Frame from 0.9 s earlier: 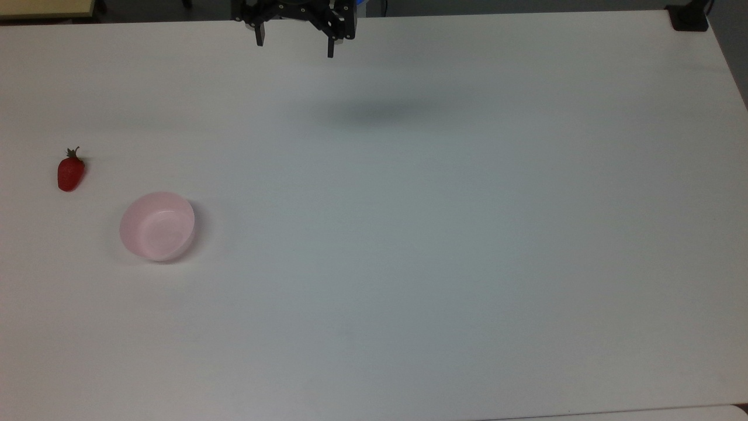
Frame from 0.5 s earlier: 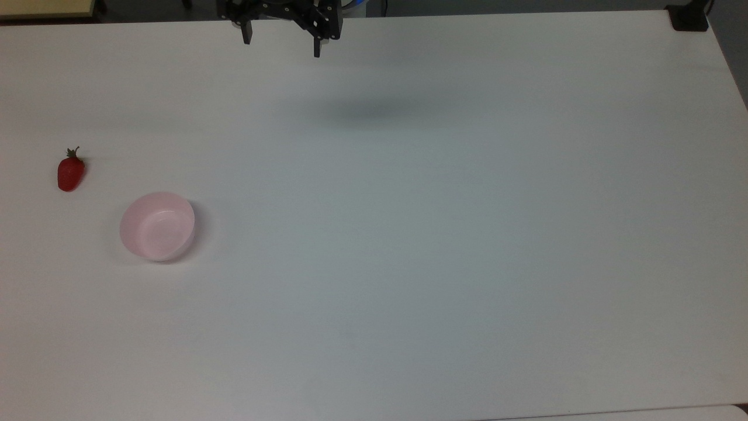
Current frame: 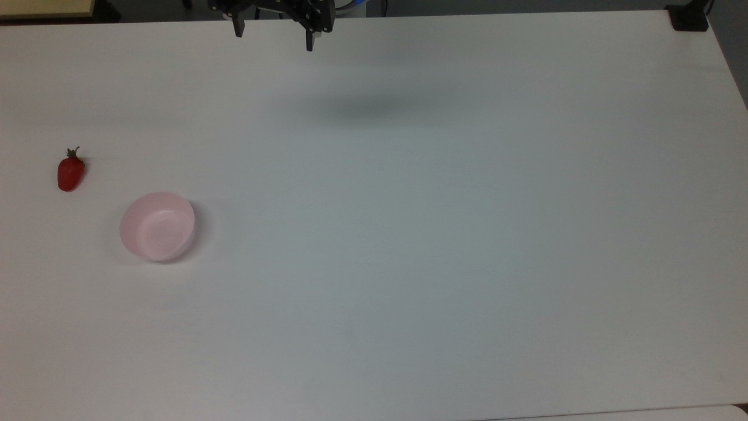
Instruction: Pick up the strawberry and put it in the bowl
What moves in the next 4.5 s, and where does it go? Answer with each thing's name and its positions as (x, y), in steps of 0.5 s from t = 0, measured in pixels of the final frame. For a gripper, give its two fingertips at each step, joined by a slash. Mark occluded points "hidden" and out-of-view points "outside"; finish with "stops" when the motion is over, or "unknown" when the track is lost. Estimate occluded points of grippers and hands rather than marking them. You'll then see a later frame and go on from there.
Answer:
red strawberry: (70, 172) (70, 172) (70, 172) (70, 172) (70, 172) (71, 172) (76, 179) (112, 205) (159, 238) (165, 236)
gripper: (244, 36)/(308, 48) (228, 34)/(291, 48) (158, 50)/(216, 67) (70, 111)/(124, 125) (49, 157)/(97, 170) (56, 177)/(97, 189) (63, 186)/(84, 194) (105, 206)/(126, 215) (122, 212)/(164, 230) (189, 160)/(247, 172)

